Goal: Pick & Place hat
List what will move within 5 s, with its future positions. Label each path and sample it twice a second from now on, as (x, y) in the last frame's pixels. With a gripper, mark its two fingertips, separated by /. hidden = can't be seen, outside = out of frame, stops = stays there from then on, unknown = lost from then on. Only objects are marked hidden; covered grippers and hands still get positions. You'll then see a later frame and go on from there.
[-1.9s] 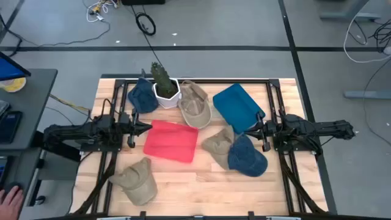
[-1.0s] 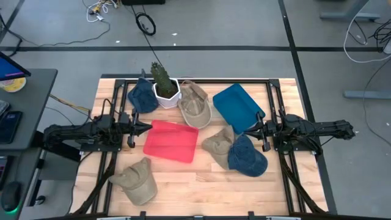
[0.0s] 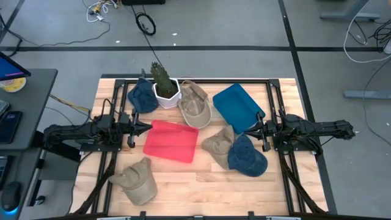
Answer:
robot's left gripper: (152, 127)/(152, 127) (152, 127)/(152, 127) (152, 127)/(152, 127) (152, 127)/(152, 127) (151, 119)/(151, 119) (151, 116)/(151, 116) (142, 109)/(142, 109) (145, 103)/(145, 103) (142, 98)/(142, 98) (138, 98)/(138, 100) (138, 97)/(138, 99)
robot's right gripper: (244, 133)/(244, 132) (244, 133)/(244, 132) (244, 133)/(244, 132) (244, 133)/(244, 131) (246, 130)/(246, 129) (253, 123)/(253, 122) (255, 111)/(255, 110) (256, 93)/(256, 92) (248, 95)/(248, 94) (243, 105)/(243, 104) (244, 111)/(244, 110)

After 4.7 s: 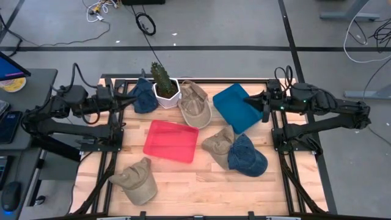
tan baseball cap: (136, 182) (136, 182) (136, 182) (136, 182) (136, 182) (136, 182) (136, 182) (136, 183) (140, 181) (149, 176) (165, 151)
robot's left gripper: (138, 97)/(138, 99) (138, 99)/(138, 101) (134, 137)/(134, 138) (134, 158)/(134, 159) (126, 164)/(130, 171) (124, 171)/(130, 178) (125, 172)/(130, 179) (125, 172)/(127, 176) (132, 187)/(132, 187) (144, 179)/(144, 179) (160, 152)/(160, 152)
robot's right gripper: (243, 100)/(244, 99) (244, 122)/(244, 121) (235, 130)/(236, 129) stops

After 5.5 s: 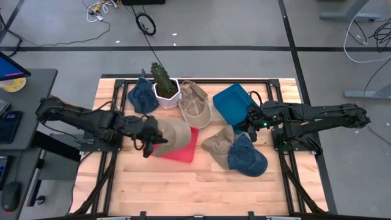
robot's left gripper: (167, 141)/(167, 141) (170, 145)/(170, 145) (168, 145)/(168, 145) (164, 145)/(164, 145) (162, 140)/(162, 140) (163, 138)/(163, 138) (161, 138)/(161, 138) (162, 139)/(162, 139) (158, 139)/(159, 141) (162, 140)/(163, 144) (154, 138)/(157, 144)

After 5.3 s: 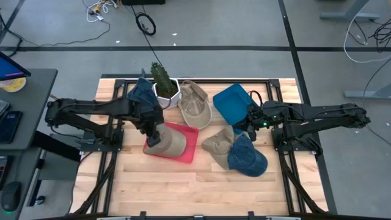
blue baseball cap: (247, 157) (247, 157) (247, 157) (247, 157) (247, 157) (247, 157) (247, 157) (248, 158) (249, 159) (243, 144) (235, 121)
robot's left gripper: (157, 134)/(159, 140) (164, 120)/(166, 126) (163, 103)/(163, 103) (158, 105)/(158, 106) stops
robot's right gripper: (233, 127)/(234, 126) (233, 128)/(234, 127) (243, 124)/(243, 124) (257, 122)/(257, 122) (271, 131)/(272, 131) (253, 146)/(259, 143) (246, 150)/(253, 148) (251, 154)/(252, 154) (254, 153)/(254, 153) (250, 138)/(250, 138) (244, 115)/(244, 115)

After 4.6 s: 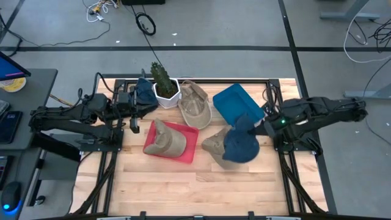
blue baseball cap: (241, 141) (233, 116) (239, 94) (243, 86) (236, 91) (231, 99) (231, 103) (230, 105) stops
robot's right gripper: (249, 134)/(249, 134) (243, 111)/(243, 111) (249, 90)/(249, 90) (251, 83)/(251, 83) (244, 89)/(244, 89) (240, 96)/(240, 96) (240, 100)/(240, 100) (238, 103)/(238, 103) (237, 101)/(238, 101) (233, 100)/(238, 100) (238, 97)/(240, 98)

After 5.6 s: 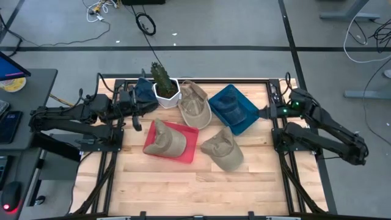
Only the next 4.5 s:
robot's left gripper: (157, 102)/(157, 102) (158, 102)/(158, 102) (160, 103)/(160, 103) (160, 107)/(160, 108) (161, 114)/(161, 114) (160, 124)/(160, 124) (160, 124)/(160, 124) (160, 121)/(160, 121) stops
robot's right gripper: (250, 113)/(250, 113) (252, 130)/(252, 130) (251, 148)/(251, 148) (247, 161)/(247, 161) (245, 175)/(245, 175) (239, 176)/(244, 177) (233, 169)/(241, 170) (235, 163)/(241, 164) (235, 157)/(239, 158) (236, 154)/(236, 154)

